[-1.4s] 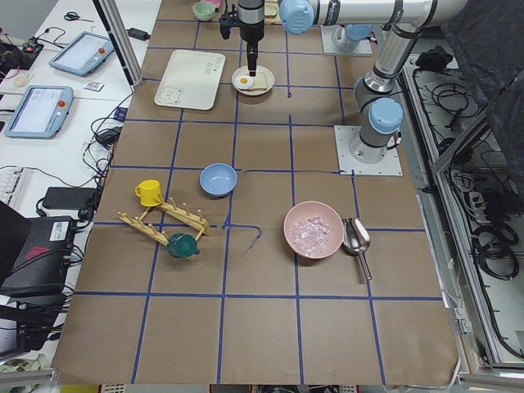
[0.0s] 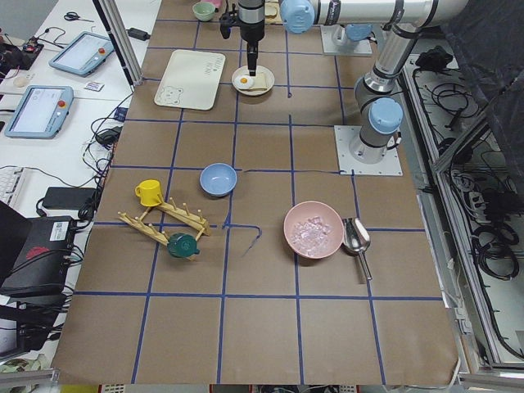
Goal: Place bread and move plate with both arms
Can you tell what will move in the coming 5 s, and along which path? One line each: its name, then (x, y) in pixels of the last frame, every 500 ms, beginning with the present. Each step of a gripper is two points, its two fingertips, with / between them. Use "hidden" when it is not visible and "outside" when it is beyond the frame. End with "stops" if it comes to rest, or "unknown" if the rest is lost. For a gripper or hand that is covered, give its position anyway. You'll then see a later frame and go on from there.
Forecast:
robot's right gripper: outside outside outside outside (252, 11)/outside (255, 17)/(258, 4) (261, 19)/(262, 7) (264, 21)/(266, 11) (267, 20)/(268, 11) (268, 21)/(269, 13) (269, 17)/(269, 16)

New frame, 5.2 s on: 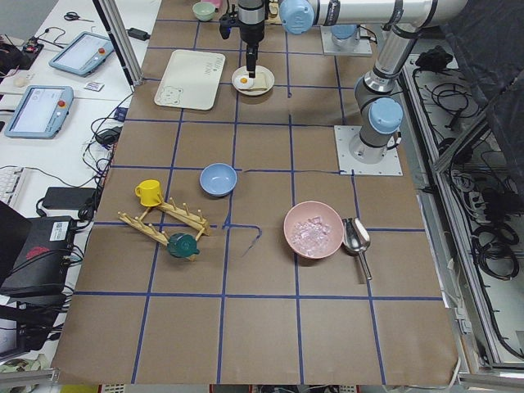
bread slice: (267, 11) (266, 9) (264, 8) hidden hidden hidden hidden (248, 53) (248, 58) (248, 67) (248, 76)
robot's right gripper: (269, 16)/(269, 16) (268, 15)/(269, 14) (267, 8)/(267, 8) (264, 1)/(264, 0) outside outside (245, 16)/(245, 16) (253, 44)/(253, 43) (256, 58)/(256, 57) (257, 64)/(257, 63) (254, 70)/(254, 57)

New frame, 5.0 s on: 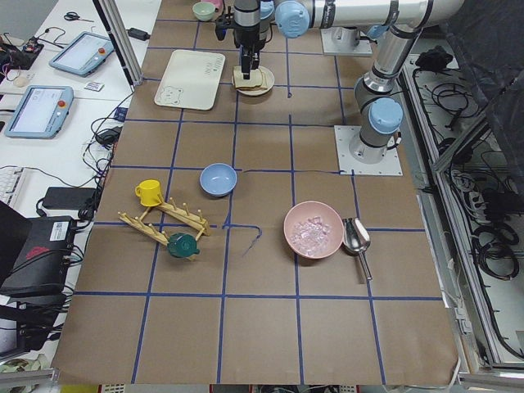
bread slice: (248, 77) (249, 77) (250, 78) (250, 78) (250, 78) (250, 78) (250, 78) (250, 78) (245, 75) (236, 70) (227, 64)
round cream plate: (253, 80) (253, 80) (253, 80) (253, 80) (253, 80) (253, 80) (254, 81) (255, 81) (250, 78) (241, 72) (231, 67)
robot's left gripper: (247, 80)/(249, 64) (247, 81)/(249, 64) (246, 84)/(248, 67) (247, 95)/(248, 77) (247, 97)/(248, 81) (250, 101)/(250, 88) (255, 101)/(255, 91) (256, 102)/(257, 95) (254, 97)/(254, 96) (245, 85)/(244, 84) (234, 81)/(234, 80)
robot's right gripper: (254, 70)/(253, 56) (237, 37)/(236, 22) outside outside outside stops

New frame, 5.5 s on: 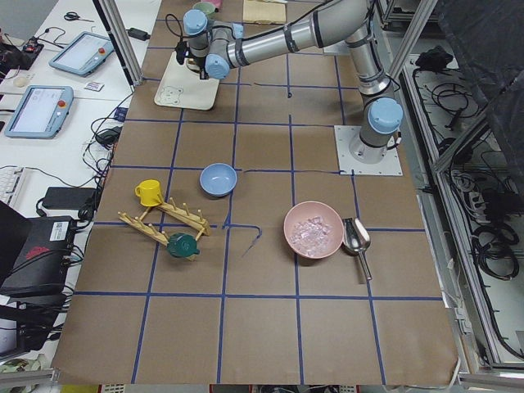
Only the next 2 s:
bread slice: (200, 61) hidden hidden hidden (191, 70)
round cream plate: (203, 64) (198, 68) (192, 73) stops
robot's left gripper: (207, 80)/(207, 79) (191, 86)/(192, 85) (190, 88)/(190, 84) (184, 89)/(186, 72) (188, 87)/(189, 69)

